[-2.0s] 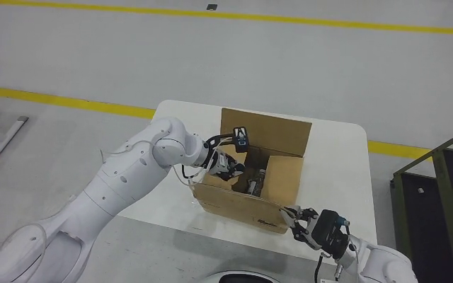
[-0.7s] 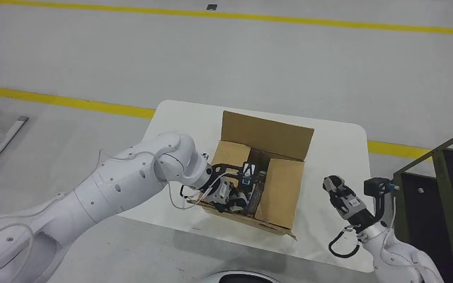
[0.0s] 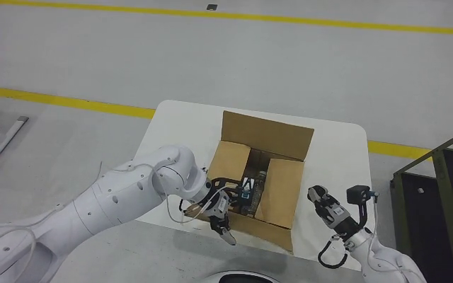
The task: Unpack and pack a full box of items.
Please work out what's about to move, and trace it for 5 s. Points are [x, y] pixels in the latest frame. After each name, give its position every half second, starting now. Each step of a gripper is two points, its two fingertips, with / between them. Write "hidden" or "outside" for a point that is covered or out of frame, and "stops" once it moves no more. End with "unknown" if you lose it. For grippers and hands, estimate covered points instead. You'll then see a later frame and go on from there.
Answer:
brown cardboard box: [253, 180] [253, 180] [260, 178] [260, 176] [260, 176] [258, 180] [252, 191] [250, 186] [248, 182] stops
robot's left gripper: [242, 201]/[232, 247] [237, 195]/[231, 238] [233, 179]/[231, 219] [226, 163]/[227, 202] [217, 153]/[221, 192] [214, 142]/[221, 180] [210, 142]/[221, 178] [216, 146]/[227, 181] [219, 146]/[233, 177] [221, 141]/[243, 170] [221, 141]/[243, 170]
robot's right gripper: [308, 188]/[308, 188] [294, 201]/[294, 201] [279, 241]/[279, 241] [278, 240]/[278, 239] [289, 205]/[289, 204] [258, 228]/[258, 228] [254, 247]/[255, 247] [273, 233]/[274, 233] [292, 211]/[292, 210] [335, 178]/[335, 178] [346, 173]/[347, 173]

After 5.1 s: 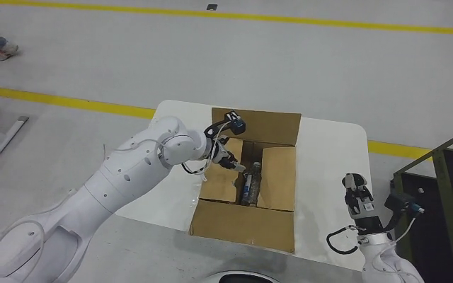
brown cardboard box: [247, 180] [247, 180] [247, 180] [247, 180] [248, 174] [263, 181] [274, 187] [270, 187] [269, 187] [260, 188] [254, 188]
clear plastic water bottle: [254, 185] [254, 185] [254, 185] [254, 185] hidden hidden [278, 191] [277, 190] [277, 190] [269, 191] [263, 192]
small white spray bottle: hidden hidden hidden hidden hidden hidden [251, 190] [263, 192] [263, 192] [255, 192] [249, 192]
robot's left gripper: [223, 142]/[245, 172] [223, 149]/[250, 180] [218, 152]/[244, 183] [216, 151]/[239, 180] [221, 156]/[222, 157] [228, 150]/[229, 151] [227, 160]/[228, 161] [197, 157]/[225, 166] [171, 164]/[208, 176] [175, 148]/[214, 160] [202, 133]/[237, 159]
robot's right gripper: [347, 173]/[347, 173] [339, 177]/[339, 177] [344, 179]/[344, 178] [346, 180]/[347, 180] [348, 182]/[348, 182] [350, 180]/[350, 180] [352, 176]/[353, 176] [343, 176]/[343, 176] [328, 179]/[328, 179] [311, 182]/[312, 182] [312, 180]/[312, 180]

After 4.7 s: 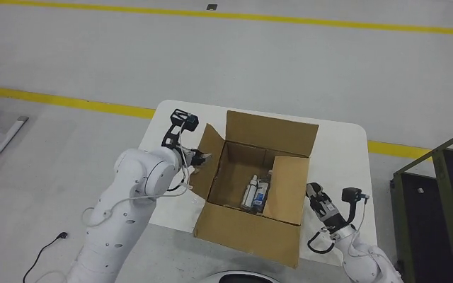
robot's left gripper: [174, 141]/[213, 158] [231, 136]/[262, 164] [262, 159]/[288, 183] [261, 172]/[284, 190] [258, 187]/[278, 194] [257, 186]/[278, 192] [261, 187]/[282, 192] [273, 178]/[287, 179] [294, 175]/[309, 185] [313, 189]/[332, 211] [311, 192]/[332, 217]
robot's right gripper: [305, 184]/[305, 184] [330, 178]/[330, 178] [353, 178]/[354, 178] [353, 177]/[354, 177] [337, 188]/[337, 188] [306, 196]/[306, 196] [298, 195]/[298, 195] [301, 192]/[302, 192] [371, 182]/[371, 182] [409, 188]/[409, 188] [403, 188]/[403, 188]

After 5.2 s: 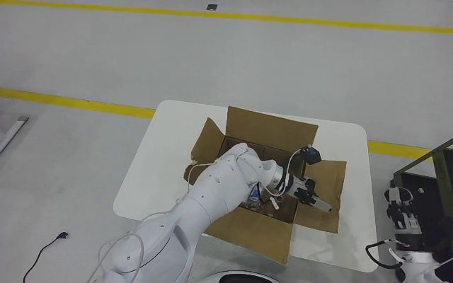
robot's left gripper: [309, 187]/[330, 211] [286, 157]/[306, 175] [252, 139]/[276, 156] [235, 144]/[262, 164] [235, 144]/[262, 164] [235, 144]/[262, 164] [235, 144]/[262, 164] [231, 137]/[259, 159] [191, 126]/[223, 145] stops
robot's right gripper: [390, 185]/[394, 186] [367, 177]/[369, 183] [330, 175]/[337, 178] [313, 175]/[334, 176] [324, 179]/[337, 180] [342, 181]/[342, 181] [340, 166]/[341, 167] [341, 152]/[361, 146] [289, 155]/[289, 155] [275, 170]/[276, 170] [275, 170]/[276, 170]

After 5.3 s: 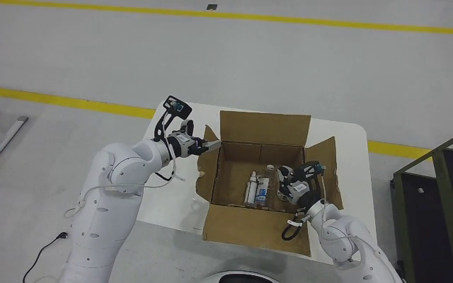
robot's right gripper: [275, 170]/[276, 170] [275, 170]/[276, 170] [268, 173]/[284, 167] [275, 170]/[276, 170] [271, 164]/[271, 164] [264, 167]/[264, 167] [264, 173]/[264, 173] [263, 178]/[282, 181] [260, 188]/[288, 192] [259, 187]/[274, 188] [253, 180]/[266, 177]

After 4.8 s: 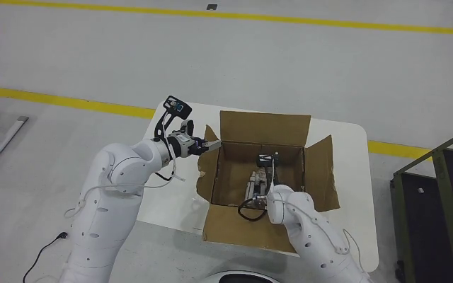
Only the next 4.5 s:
clear plastic water bottle: [264, 185] [273, 169] [285, 153] [308, 141] [334, 139] [378, 179] [355, 216] [337, 222] [332, 221] [331, 221]
robot's right gripper: [256, 182]/[269, 182] [251, 168]/[265, 165] [280, 156]/[295, 153] [281, 155]/[296, 152] [335, 131]/[353, 129] [387, 174]/[407, 175] [348, 219]/[364, 219] [329, 219]/[351, 219] [328, 207]/[369, 207] [367, 150]/[375, 148]

